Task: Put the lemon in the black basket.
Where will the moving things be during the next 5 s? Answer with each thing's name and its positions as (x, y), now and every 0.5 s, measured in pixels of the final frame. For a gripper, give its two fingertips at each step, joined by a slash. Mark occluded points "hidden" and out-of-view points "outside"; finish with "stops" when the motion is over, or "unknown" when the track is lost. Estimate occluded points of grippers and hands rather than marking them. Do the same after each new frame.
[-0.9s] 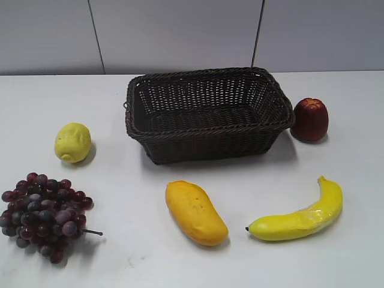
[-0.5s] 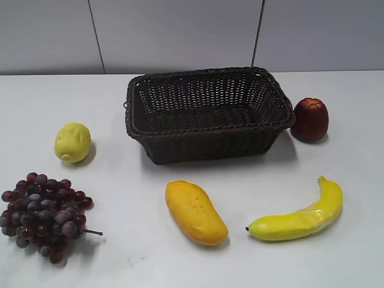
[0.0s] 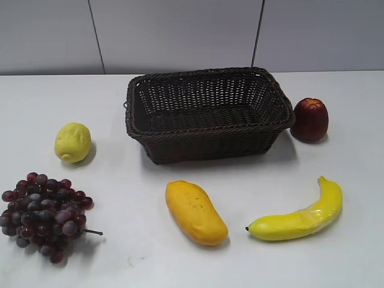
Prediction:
yellow lemon: (73, 142) (73, 142) (73, 142) (73, 142) (73, 142) (73, 141) (71, 142) (61, 103) (134, 65) (199, 102) (222, 121)
robot's left gripper: outside outside outside outside (37, 116)/(71, 114) (59, 129)/(89, 127) (63, 134)/(89, 133) (52, 100)/(80, 99) (123, 46)/(152, 45) (163, 83)/(193, 86) (151, 53)/(183, 56)

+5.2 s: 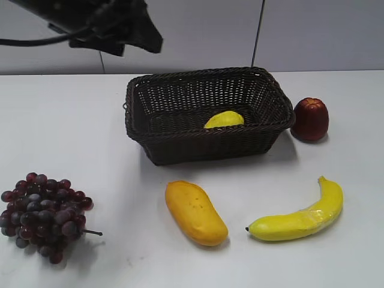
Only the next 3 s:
robot's left gripper: (125, 40)/(156, 42) outside outside outside stops

